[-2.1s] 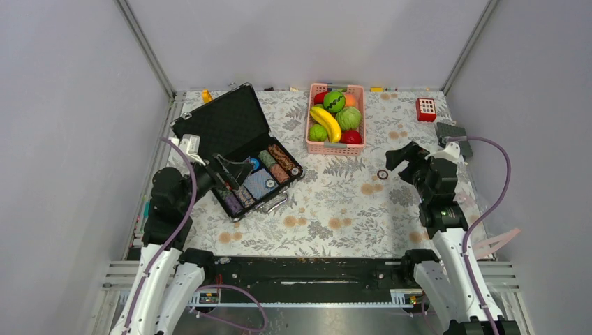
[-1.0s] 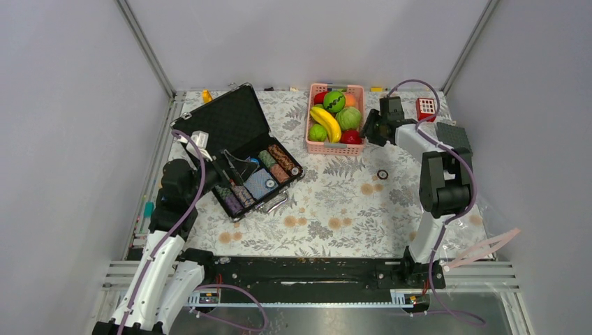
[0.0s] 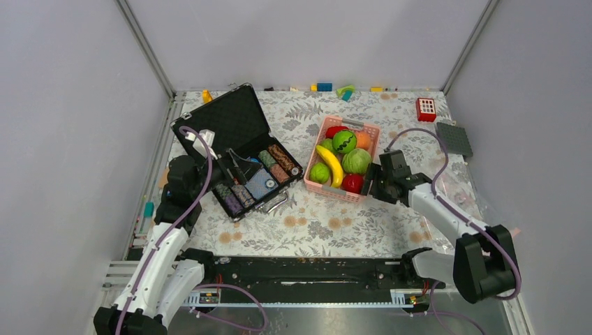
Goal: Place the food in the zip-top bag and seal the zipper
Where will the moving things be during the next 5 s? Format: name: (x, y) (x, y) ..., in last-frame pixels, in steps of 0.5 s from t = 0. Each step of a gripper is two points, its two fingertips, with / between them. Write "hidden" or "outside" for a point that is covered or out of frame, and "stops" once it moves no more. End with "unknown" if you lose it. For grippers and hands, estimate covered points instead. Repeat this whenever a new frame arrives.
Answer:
clear zip-top bag: (465, 213) (465, 213) (456, 205) (447, 195) (441, 180) (406, 147) (348, 148) (315, 158) (293, 151) (276, 163) (272, 176)
robot's left gripper: (244, 164)/(261, 163) (245, 163)/(262, 164) (245, 158)/(262, 160) (245, 159)/(263, 162) (245, 159)/(262, 162) (248, 162)/(265, 162) (253, 165)/(270, 162) (265, 162)/(280, 153) (246, 158)/(261, 151) (243, 156)/(258, 150) (267, 156)/(285, 149)
robot's right gripper: (361, 192)/(379, 197) (430, 175)/(451, 196) (481, 227)/(484, 256) (473, 225)/(471, 250) (467, 206)/(467, 206) (416, 131)/(416, 131) (310, 154)/(310, 154) (290, 162)/(290, 162) (275, 148)/(275, 148) (280, 160)/(280, 160) (284, 165)/(284, 165)

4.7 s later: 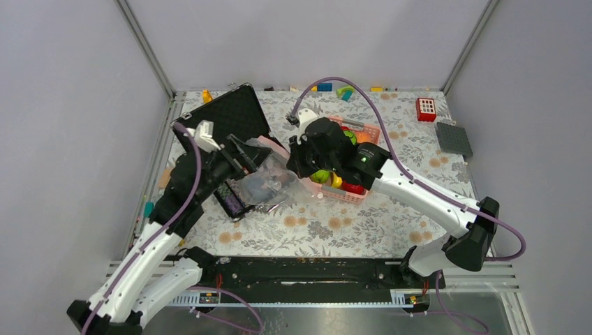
clear zip-top bag: (273, 174) (272, 178) (270, 176) (277, 173) (282, 175) (284, 166) (290, 155) (287, 155) (282, 155) (256, 157) (271, 162)
robot's left gripper: (255, 156)/(271, 149) (269, 153)/(286, 146) (279, 152)/(280, 151) (278, 153)/(278, 153) (282, 161)/(282, 161) (280, 161)/(280, 161) (256, 160)/(263, 159) (255, 169)/(281, 163) (266, 166)/(266, 166) (228, 156)/(228, 156) (251, 161)/(251, 161)
robot's right gripper: (288, 165)/(288, 165) (285, 167)/(285, 167) (283, 170)/(283, 170) (289, 194)/(308, 172) (290, 182)/(312, 164) (293, 175)/(293, 175) (326, 154)/(326, 154) (312, 154)/(312, 154) (303, 154)/(303, 154) (283, 160)/(283, 160) (294, 167)/(301, 165)

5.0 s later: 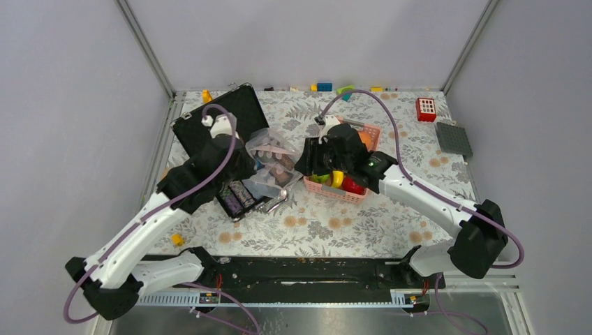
clear zip-top bag: (273, 163) (268, 168) (264, 168) (267, 170) (271, 176) (276, 185) (281, 195) (297, 191) (292, 184) stops
yellow banana bunch: (331, 165) (331, 165) (331, 165) (330, 165) (330, 162) (330, 156) (331, 151) (308, 167) (299, 169) (304, 185) (303, 189)
robot's left gripper: (253, 161)/(253, 161) (256, 160)/(256, 160) (251, 161)/(251, 161) (258, 162)/(258, 162) (265, 156)/(265, 156) (263, 160)/(263, 160) (278, 188)/(278, 188) (296, 181)/(296, 181) (289, 176)/(289, 176) stops
robot's right gripper: (295, 167)/(306, 165) (321, 150)/(347, 147) (324, 159)/(348, 157) (323, 164)/(338, 161) (332, 155)/(340, 153) (339, 137)/(346, 134) (333, 146)/(339, 140) (310, 166)/(314, 157) (297, 163)/(303, 155) (306, 184)/(311, 176) (302, 191)/(322, 177)

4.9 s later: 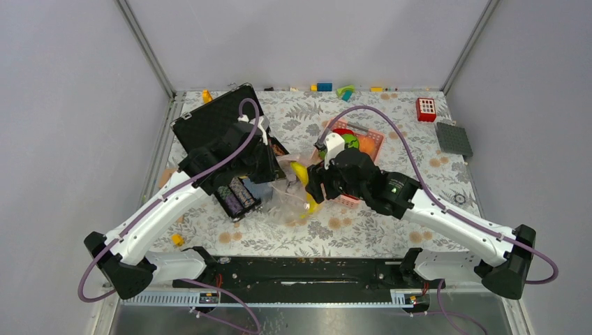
clear zip-top bag: (290, 188) (290, 186) (290, 186) (290, 186) (290, 186) (290, 186) (291, 187) (292, 188) (303, 186) (301, 186) (298, 184)
striped toy watermelon: (347, 144) (347, 144) (347, 144) (347, 144) (347, 144) (325, 149) (311, 163) (302, 177) (314, 168) (315, 189) (306, 190)
robot's left gripper: (284, 175)/(285, 175) (287, 175)/(287, 175) (286, 177)/(286, 177) (285, 176)/(285, 176) (285, 176)/(285, 176) (285, 176)/(285, 176) (286, 176)/(286, 176) (287, 174)/(287, 174) (298, 170)/(298, 170) stops
robot's right gripper: (305, 189)/(322, 177) (313, 178)/(337, 164) (337, 137)/(364, 138) (336, 142)/(361, 143) (338, 144)/(359, 144) (318, 149)/(332, 140) (296, 187)/(303, 168) (297, 183)/(313, 170) (306, 169)/(328, 162) (302, 178)/(327, 168) (314, 162)/(340, 151)

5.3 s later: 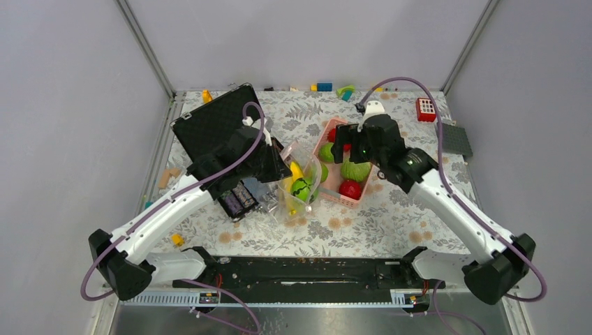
yellow banana bunch: (294, 187) (290, 185) (290, 185) (291, 188) (291, 189) (291, 189) (290, 191) (289, 192) (288, 193) (285, 193) (281, 194)
smooth green fruit: (329, 152) (329, 152) (331, 152) (333, 152) (334, 146) (319, 157) (300, 173) (298, 173) (296, 172) (292, 171) (285, 171)
robot's right gripper: (332, 150)/(359, 146) (319, 151)/(341, 146) (319, 156)/(340, 152) (322, 154)/(341, 151) (330, 145)/(351, 143) (313, 169)/(324, 158) (294, 181)/(307, 171) (308, 169)/(331, 162) (322, 162)/(350, 152) (328, 158)/(354, 152) (319, 163)/(343, 164)

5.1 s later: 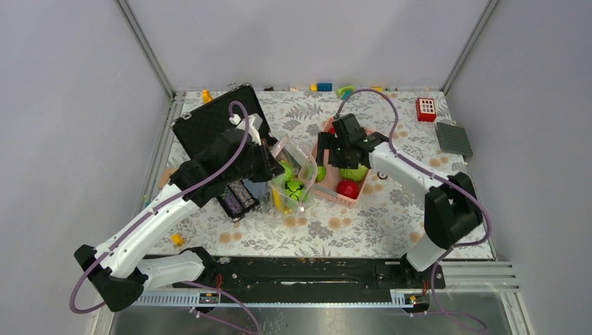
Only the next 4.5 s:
bumpy light green round fruit: (316, 172) (318, 171) (323, 157) (327, 143) (311, 159) (299, 172) (298, 177) stops
robot's right gripper: (316, 164)/(339, 166) (309, 168)/(329, 172) (309, 172)/(325, 175) (319, 151)/(335, 150) (299, 175)/(310, 163) (291, 184)/(308, 170) (302, 174)/(322, 159) (329, 148)/(354, 140) (342, 164)/(359, 147) (344, 168)/(363, 154)

